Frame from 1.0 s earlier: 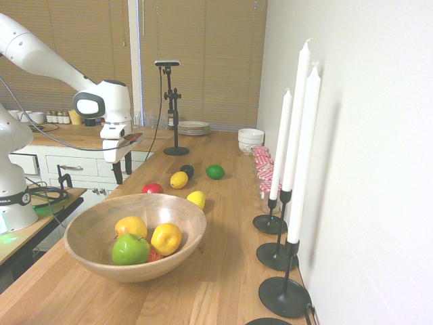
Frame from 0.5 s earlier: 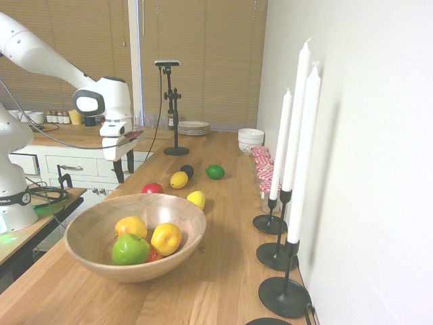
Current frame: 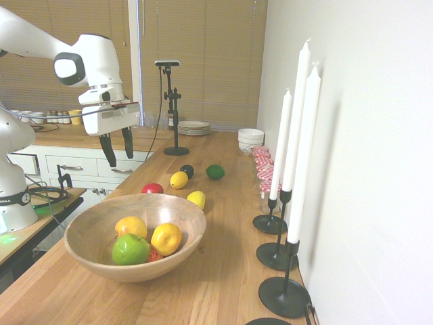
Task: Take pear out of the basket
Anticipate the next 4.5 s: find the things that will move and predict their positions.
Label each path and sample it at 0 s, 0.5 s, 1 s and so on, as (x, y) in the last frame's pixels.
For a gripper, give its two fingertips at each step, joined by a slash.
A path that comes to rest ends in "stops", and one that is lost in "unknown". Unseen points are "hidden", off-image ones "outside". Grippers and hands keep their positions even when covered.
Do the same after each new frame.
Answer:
yellow-orange round fruit: (131, 230) (131, 230) (131, 230) (134, 229) (137, 230) (137, 230) (153, 186) (177, 156) (181, 177) (181, 184)
green apple: (131, 251) (131, 251) (131, 251) (131, 251) (131, 251) (132, 251) (129, 243) (131, 240) stops
robot gripper: (113, 167)/(130, 158) (106, 190)/(131, 177) (108, 231)/(134, 211) (118, 241)/(142, 222) (123, 242)/(146, 223) (125, 241)/(143, 225) (145, 195)/(158, 179) (174, 162)/(179, 152) (178, 183)/(182, 172) (177, 190)/(182, 179)

